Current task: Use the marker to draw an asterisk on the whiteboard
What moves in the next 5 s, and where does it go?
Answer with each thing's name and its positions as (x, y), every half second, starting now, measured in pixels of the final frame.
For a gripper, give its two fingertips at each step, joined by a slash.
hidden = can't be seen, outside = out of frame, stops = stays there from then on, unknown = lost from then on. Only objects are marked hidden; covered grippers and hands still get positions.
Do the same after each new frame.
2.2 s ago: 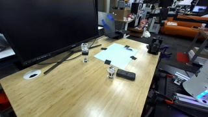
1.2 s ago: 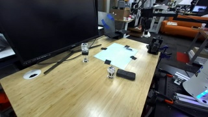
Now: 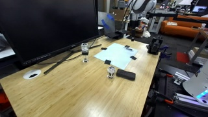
black and white marker: (129, 49) (129, 49) (129, 49) (129, 49) (129, 49) (129, 49) (130, 46) (132, 44) (133, 43) (132, 46) (128, 49)
gripper: (132, 38)/(133, 41) (130, 42)/(130, 45) (130, 46)/(130, 49) (130, 46)/(129, 50) (128, 46)/(127, 50) (128, 47)/(127, 50) (127, 48)/(127, 49) (128, 46)/(128, 47) (131, 42)/(131, 43) (131, 48)/(130, 48) (126, 50)/(125, 50)

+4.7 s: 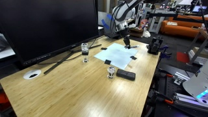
black and white marker: (132, 47) (127, 50) (126, 50) (125, 51) (124, 51) (125, 52) (125, 52) (126, 53) (127, 54) (126, 53) (124, 52)
gripper: (130, 48)/(129, 49) (126, 51)/(125, 51) (124, 50)/(123, 51) (123, 52)/(123, 53) (123, 52)/(122, 52) (123, 52)/(123, 53) (123, 52)/(123, 53) (124, 54)/(123, 54) (125, 55)/(125, 55) (124, 53)/(125, 53) (121, 52)/(121, 52)

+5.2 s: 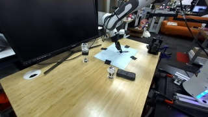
black and white marker: (123, 52) (123, 53) (124, 53) (125, 53) (130, 53) (128, 53) (125, 52) stops
gripper: (121, 52)/(121, 53) (121, 54)/(121, 54) (122, 54)/(122, 54) (123, 54)/(123, 54) (128, 53)/(128, 54) (127, 53)/(127, 54) (123, 52)/(123, 52) (122, 52)/(122, 53) (121, 53)/(121, 54) (124, 52)/(124, 53) (122, 52)/(122, 53)

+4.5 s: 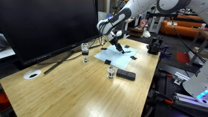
gripper: (124, 53)/(124, 53) (122, 52)/(122, 53) (123, 53)/(123, 53) (121, 53)/(121, 53) (122, 53)/(122, 53) (124, 53)/(124, 53) (126, 52)/(126, 53) (124, 49)/(123, 50) (121, 45)/(120, 46) stops

